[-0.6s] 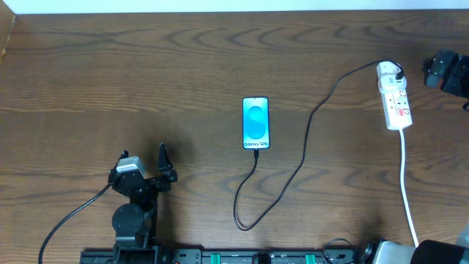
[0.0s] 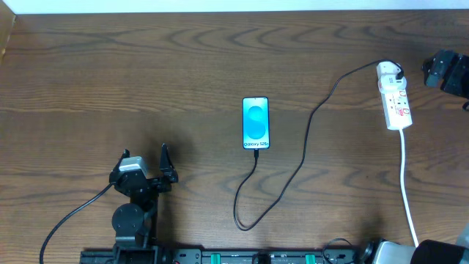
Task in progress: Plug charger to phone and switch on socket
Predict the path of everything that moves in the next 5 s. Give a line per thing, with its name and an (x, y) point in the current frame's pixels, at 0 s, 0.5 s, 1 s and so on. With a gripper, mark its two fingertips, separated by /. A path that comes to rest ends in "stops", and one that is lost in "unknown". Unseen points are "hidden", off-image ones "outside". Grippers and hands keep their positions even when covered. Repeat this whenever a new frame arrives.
robot's right gripper: (427, 63)/outside (427, 63)/outside (427, 63)/outside (424, 58)/(468, 69) (363, 58)/(405, 57) (353, 102)/(396, 94) (345, 138)/(386, 130) (349, 146)/(391, 141) (351, 147)/(393, 146) stops

